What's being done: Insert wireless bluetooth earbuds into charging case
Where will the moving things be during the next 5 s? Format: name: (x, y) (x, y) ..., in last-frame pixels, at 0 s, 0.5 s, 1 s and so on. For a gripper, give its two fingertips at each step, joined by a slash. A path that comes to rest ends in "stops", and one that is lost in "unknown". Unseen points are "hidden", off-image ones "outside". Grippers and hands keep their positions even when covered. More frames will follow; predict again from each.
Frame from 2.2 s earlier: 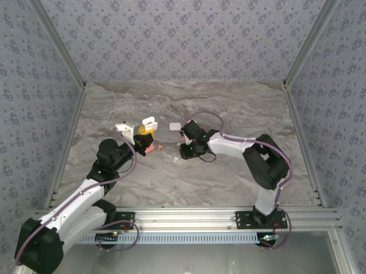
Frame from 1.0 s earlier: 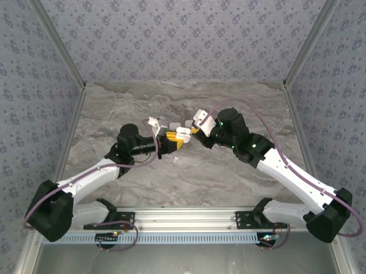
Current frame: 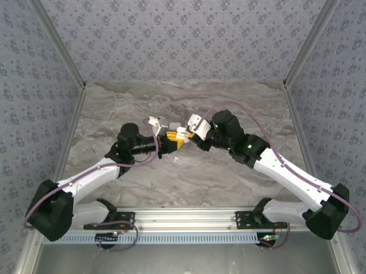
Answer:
white charging case: (183, 134) (183, 133) (174, 130) (154, 122) (151, 123) (150, 123) (150, 123) (150, 123) (157, 126) (173, 132) (181, 134)
white earbud: (186, 134) (186, 134) (178, 131) (157, 122) (154, 123) (154, 123) (154, 123) (154, 123) (161, 126) (177, 133) (184, 134)
white earbud: (176, 159) (176, 159) (176, 159) (176, 159) (176, 159) hidden hidden hidden hidden (187, 128) (181, 129)
robot's left gripper: (183, 137)/(184, 139) (183, 137)/(184, 139) (176, 132)/(178, 134) (154, 126)/(156, 127) (150, 126)/(154, 128) (150, 126)/(153, 127) (150, 126)/(153, 127) (150, 126)/(153, 127) (154, 128)/(157, 129) (175, 134)/(177, 137) (181, 136)/(182, 138)
robot's right gripper: (188, 133)/(190, 129) (185, 138)/(188, 131) (196, 122)/(205, 112) (185, 148)/(193, 143) (171, 155)/(177, 152) (170, 158)/(175, 154) (172, 159)/(176, 155) (174, 159)/(176, 157) (180, 153)/(182, 151) (189, 124)/(192, 122) (181, 129)/(183, 126)

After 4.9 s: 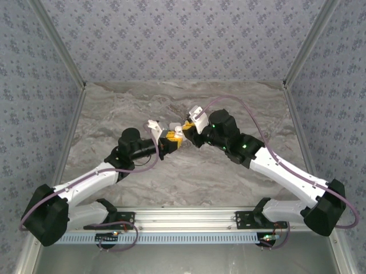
white charging case: (181, 134) (181, 134) (181, 133) (182, 131) (182, 131) (182, 134) (168, 122) (158, 123) (160, 128) stops
robot's left gripper: (181, 135)/(182, 138) (181, 136)/(182, 138) (181, 135)/(182, 138) (181, 133)/(183, 136) (182, 134)/(183, 136) (182, 133)/(183, 136) (167, 124)/(169, 125) (158, 125)/(161, 125) (158, 128)/(163, 127) (150, 120)/(158, 118) (116, 127)/(129, 120)
robot's right gripper: (182, 128)/(185, 125) (177, 132)/(180, 128) (177, 135)/(183, 127) (189, 129)/(199, 119) (180, 139)/(187, 129) (183, 141)/(190, 128) (206, 130)/(222, 121) (214, 127)/(230, 123) (213, 129)/(228, 126) (198, 139)/(212, 127) (169, 146)/(171, 126)

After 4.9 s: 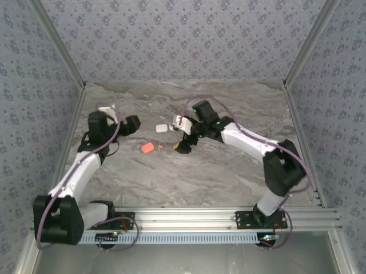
coral pink charging case: (148, 148) (148, 148) (147, 148) (148, 148) (157, 142) (177, 124) (182, 121) (184, 120) (190, 122) (193, 123) (196, 128)
robot's left gripper: (125, 121)/(138, 117) (106, 136)/(118, 124) (103, 138)/(116, 127) (103, 139)/(115, 127) (114, 133)/(124, 125) (161, 126)/(170, 124) (180, 122)/(184, 121) (183, 121)/(184, 120) (187, 121)/(189, 123) (190, 123)/(192, 125) (193, 129)/(194, 131)
robot's right gripper: (174, 146)/(178, 127) (154, 149)/(152, 130) (150, 151)/(148, 136) (150, 151)/(148, 144) (159, 140)/(160, 132) (182, 126)/(185, 117) (185, 125)/(188, 116) (185, 127)/(190, 115) (196, 126)/(205, 110) (195, 125)/(204, 112) (199, 119)/(209, 107)

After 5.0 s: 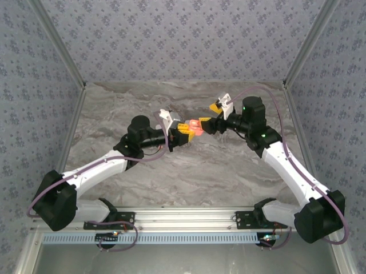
coral pink charging case: (196, 128) (182, 131) (169, 134) (160, 136) (160, 136) (160, 136) (159, 136) (158, 136) (159, 137) (161, 137) (171, 136)
robot's left gripper: (193, 129)/(194, 131) (184, 129)/(186, 131) (164, 139)/(167, 141) (157, 139)/(160, 141) (157, 139)/(159, 141) (156, 139)/(159, 141) (156, 139)/(158, 141) (156, 139)/(158, 141) (156, 139)/(158, 141) (156, 140)/(159, 142) (167, 141)/(169, 143)
robot's right gripper: (199, 119)/(209, 107) (204, 116)/(217, 105) (189, 133)/(198, 132) (181, 136)/(190, 136) (179, 135)/(187, 135) (177, 135)/(183, 135) (178, 136)/(183, 135) (179, 136)/(184, 135) (182, 138)/(187, 136) (183, 138)/(187, 137) (193, 124)/(196, 122)

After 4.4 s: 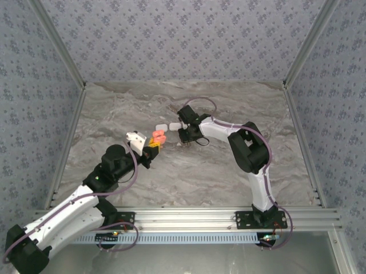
coral pink charging case: (159, 137) (169, 136) (180, 136) (186, 136) (186, 137) (187, 137) (187, 137) (187, 135) (177, 131) (164, 131) (162, 133)
coral pink earbud: hidden hidden hidden (195, 126) (194, 130) (192, 133) (191, 134) (191, 135) (181, 132) (169, 131) (167, 133)
robot's left gripper: (156, 140)/(159, 142) (163, 140)/(166, 142) (180, 136)/(182, 138) (184, 137)/(185, 139) (184, 137)/(185, 139) (185, 138)/(186, 140) (185, 138)/(186, 140) (184, 136)/(186, 139) (177, 128)/(179, 131) (160, 135)/(162, 138) (158, 136)/(160, 139)
robot's right gripper: (183, 138)/(186, 137) (190, 128)/(194, 126) (198, 124)/(201, 120) (193, 130)/(196, 125) (191, 135)/(194, 130) (190, 137)/(193, 132) (189, 139)/(192, 132) (192, 128)/(198, 117) (197, 122)/(207, 115) (174, 139)/(183, 135) (152, 144)/(159, 138)

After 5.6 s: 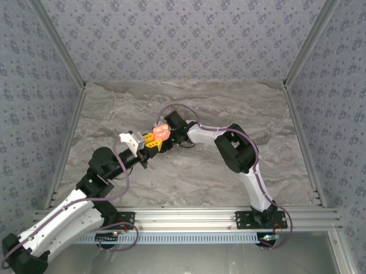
coral pink charging case: (162, 132) (161, 132) (162, 133) (166, 134) (175, 136) (176, 136) (178, 136) (178, 135) (181, 133) (184, 130) (185, 132)
coral pink earbud: (166, 133) (166, 133) (166, 133) (171, 134) (178, 136) hidden hidden hidden (185, 134) (188, 131) hidden
coral pink earbud: hidden hidden hidden hidden (193, 122) (183, 128) (175, 133) (175, 135) (178, 134) (181, 131) hidden
robot's left gripper: (158, 136)/(160, 139) (158, 136)/(160, 138) (158, 136)/(160, 139) (163, 137)/(165, 139) (173, 139)/(175, 141) (176, 139)/(178, 142) (176, 138)/(178, 140) (176, 138)/(178, 140) (178, 135)/(180, 137) (182, 132)/(183, 135) (182, 132)/(184, 134)
robot's right gripper: (155, 148)/(159, 143) (157, 148)/(160, 145) (162, 151)/(164, 149) (190, 128)/(192, 126) (191, 122)/(193, 120) (179, 133)/(181, 130) (175, 134)/(177, 131) (174, 134)/(180, 126) (193, 121)/(202, 111) (184, 133)/(189, 125) (186, 139)/(190, 127)

